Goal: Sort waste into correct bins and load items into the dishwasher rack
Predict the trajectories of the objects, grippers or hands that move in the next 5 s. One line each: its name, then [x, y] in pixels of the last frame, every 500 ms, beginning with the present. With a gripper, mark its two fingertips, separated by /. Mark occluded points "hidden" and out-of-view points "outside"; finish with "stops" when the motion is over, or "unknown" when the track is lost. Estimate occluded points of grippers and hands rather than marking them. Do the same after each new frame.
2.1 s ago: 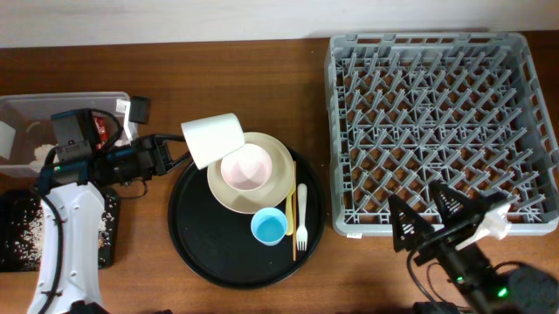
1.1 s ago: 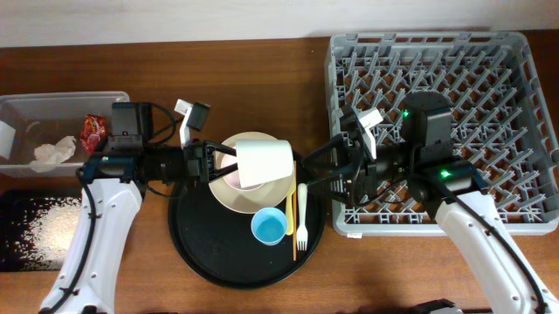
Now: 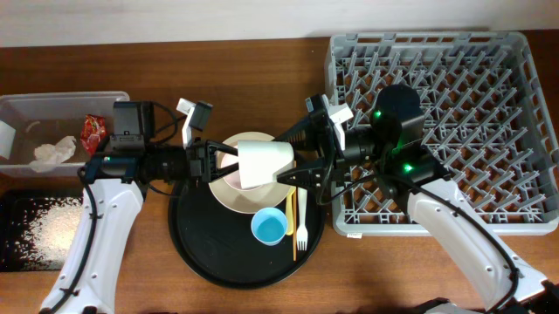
white cup: [266, 163] [263, 163] [268, 157] [311, 125] [390, 81] [444, 112] [502, 164] [500, 173] [491, 177] [484, 176] [480, 176]
robot's left gripper: [251, 158]/[251, 158] [251, 158]/[251, 158] [232, 137]/[232, 141] [183, 142]/[187, 140] [177, 151]/[183, 149] [158, 163]/[186, 150] stops
robot's right gripper: [278, 179]/[272, 146] [273, 177]/[268, 149] [269, 174]/[266, 150] [321, 129]/[320, 116] [392, 76]/[396, 84] [439, 112]/[466, 117] [505, 154]/[526, 169] [497, 160]/[517, 173] [487, 166]/[507, 180] [485, 168]/[504, 182] [484, 144]/[521, 173]

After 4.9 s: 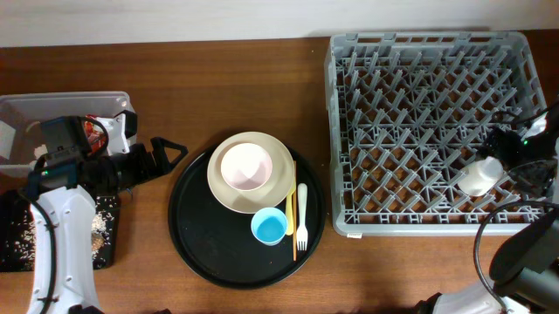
blue cup: [269, 226] [269, 226] [269, 226] [269, 226] [269, 226] [269, 226] [269, 229] [200, 179] [213, 164] [233, 163] [243, 167]
robot's left gripper: [157, 163]/[185, 150] [157, 163]/[185, 150] [158, 167]/[187, 153] [222, 200]/[234, 198] [249, 224]/[263, 225] [253, 227]/[259, 227] [255, 228]/[255, 228] [183, 183]/[183, 183] [201, 156]/[201, 156] [222, 158]/[222, 158] [229, 159]/[229, 159]
robot's right gripper: [477, 159]/[514, 186] [466, 131]/[495, 162] [434, 133]/[469, 155] [435, 134]/[470, 156] [435, 134]/[470, 156] [435, 134]/[470, 156] [435, 134]/[470, 156] [406, 123]/[441, 129] [304, 181]/[316, 151] [280, 187]/[275, 155] [270, 190]/[258, 153]

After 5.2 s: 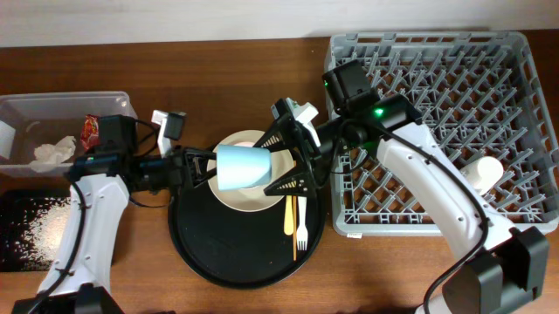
blue cup: [244, 167] [239, 165] [234, 163] [233, 163] [234, 162] [234, 162] [232, 163] [226, 161] [227, 153] [274, 133] [349, 146]
robot's left gripper: [232, 160]/[232, 160] [239, 162]/[239, 162] [223, 156]/[223, 156] [221, 156]/[221, 156] [221, 156]/[221, 156] [220, 155]/[220, 155] [220, 155]/[220, 155] [218, 154]/[218, 154] [199, 141]/[199, 145] [177, 154]/[182, 152] [160, 184]/[185, 169]
robot's right gripper: [265, 193]/[251, 154] [256, 201]/[245, 164] [252, 201]/[242, 164] [261, 184]/[248, 148] [253, 185]/[239, 151] [248, 177]/[241, 154] [244, 182]/[233, 152] [239, 175]/[233, 156] [236, 169]/[230, 152] [287, 129]/[295, 125] [428, 139]/[450, 144]

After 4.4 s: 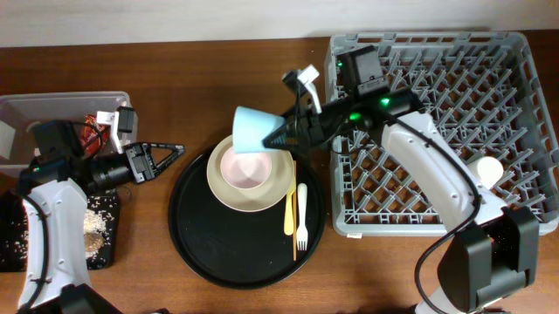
blue cup: [259, 130] [334, 143] [409, 156] [442, 166] [421, 172] [415, 175] [410, 176] hidden hidden hidden [411, 176]
robot's left gripper: [179, 148]/[183, 148] [163, 181]/[182, 170] [160, 184]/[185, 169] stops
robot's right gripper: [268, 140]/[270, 131] [390, 135]/[412, 136] [470, 154]/[494, 164] [424, 169]/[447, 174] [412, 176]/[433, 180] [400, 178]/[442, 186] [354, 167]/[377, 166] [336, 184]/[351, 181] [339, 184]/[347, 183] [331, 186]/[358, 180] [274, 158]/[311, 147]

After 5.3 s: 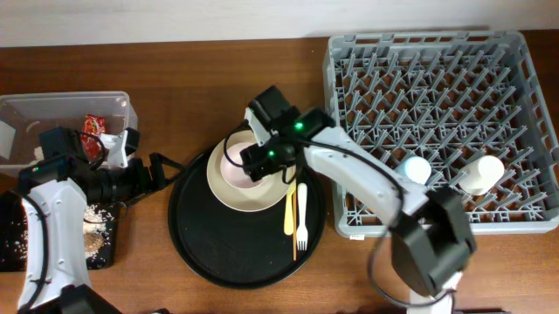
pink bowl: [246, 166] [245, 166] [244, 166] [243, 167] [243, 167] [243, 167] [260, 156] [304, 128] [348, 101] hidden [535, 22]
robot's right gripper: [246, 170]/[269, 161] [255, 162]/[267, 157] [257, 161]/[269, 156] [260, 164]/[271, 160] [261, 165]/[272, 161] [261, 168]/[272, 164] [260, 165]/[268, 162] [264, 162]/[264, 162] [385, 98]/[385, 98] outside outside

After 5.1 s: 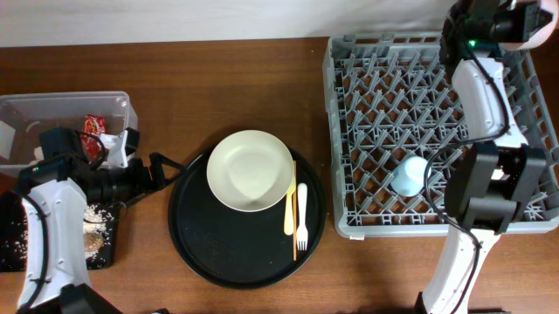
blue cup: [411, 176] [412, 177] [415, 179] [421, 181] stops
pink bowl: [535, 22] [519, 61] [503, 65] [490, 67] [487, 69] [487, 69] [487, 69] [487, 69] [478, 69] [460, 69] [456, 68]
robot's right gripper: [548, 21]/[548, 21] [540, 66]/[540, 65] [509, 57]/[511, 57] [469, 51]/[471, 50] [524, 20]/[531, 22] outside outside/[538, 11] [469, 37]/[529, 50] [468, 71]/[504, 72] [432, 95]/[454, 94] [387, 91]/[416, 89]

